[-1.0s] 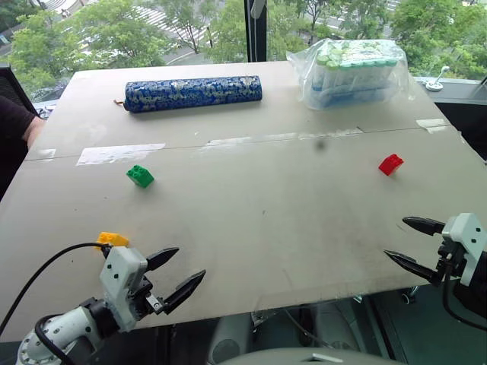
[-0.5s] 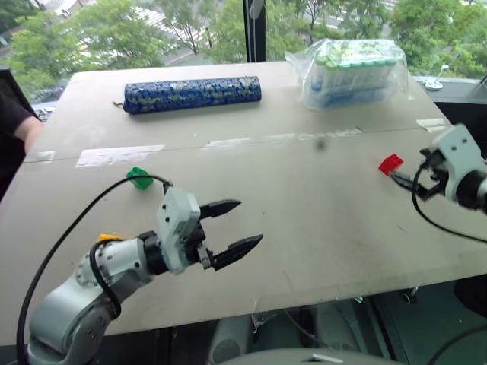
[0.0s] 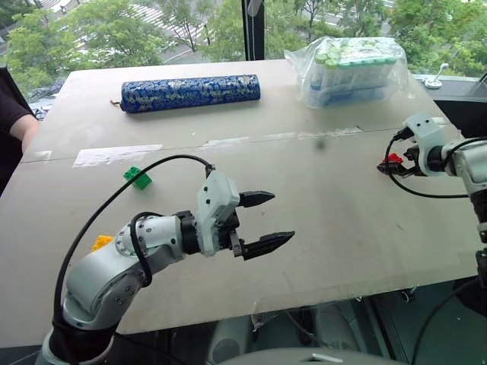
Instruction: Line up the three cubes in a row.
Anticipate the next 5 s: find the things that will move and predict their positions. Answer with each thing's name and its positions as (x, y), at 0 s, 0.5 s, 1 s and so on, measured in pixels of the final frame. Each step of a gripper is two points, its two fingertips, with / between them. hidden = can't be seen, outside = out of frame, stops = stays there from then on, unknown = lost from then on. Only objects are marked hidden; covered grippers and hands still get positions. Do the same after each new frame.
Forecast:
red toy block: (390, 164) (388, 161) (301, 187) (293, 187) (292, 186) (292, 185) (295, 185) (296, 185) (297, 185) (299, 185) (302, 185)
green toy block: (138, 177) (138, 177) (133, 179) (132, 179) (130, 180) (130, 180) (135, 178) (135, 178) (139, 177) (180, 180) (239, 184)
left gripper: (275, 195)/(295, 232) (267, 203)/(287, 239) (232, 214)/(251, 249) (234, 209)/(255, 244) (231, 208)/(254, 242) (226, 207)/(248, 241) (154, 179)/(190, 188) (117, 164)/(153, 171) (131, 167)/(153, 175) (181, 170)/(194, 183) (243, 174)/(250, 191)
right gripper: (397, 154)/(377, 167) (393, 156)/(378, 165) (301, 178)/(300, 197) (294, 176)/(294, 195) (293, 175)/(294, 194) (291, 172)/(294, 201) (290, 148)/(290, 189) (303, 149)/(296, 197) (310, 153)/(301, 203) (325, 164)/(313, 212) (348, 187)/(335, 232)

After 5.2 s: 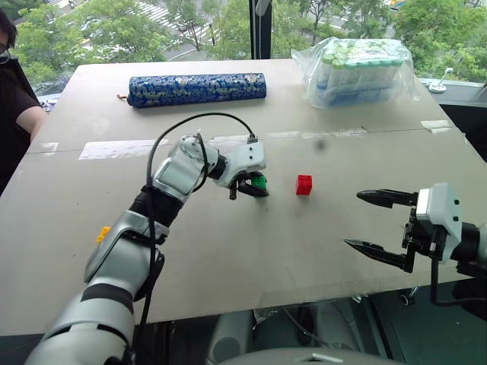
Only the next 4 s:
yellow toy block: (113, 237) (113, 237) (109, 241) (111, 240) (113, 237) (147, 223) (213, 195) (219, 193) (220, 192)
left gripper: (263, 176)/(269, 194) (269, 174)/(275, 197) (193, 173)/(212, 192) (112, 207)/(144, 215) (95, 234)/(122, 237) (142, 216)/(158, 224) (211, 185)/(219, 201) (221, 181)/(225, 202) (227, 180)/(227, 205)
right gripper: (356, 195)/(342, 239) (360, 197)/(347, 241) (341, 189)/(331, 237) (319, 194)/(317, 247) (312, 205)/(312, 260) (319, 205)/(314, 258) (333, 202)/(321, 249) (337, 203)/(323, 248) (338, 203)/(323, 248)

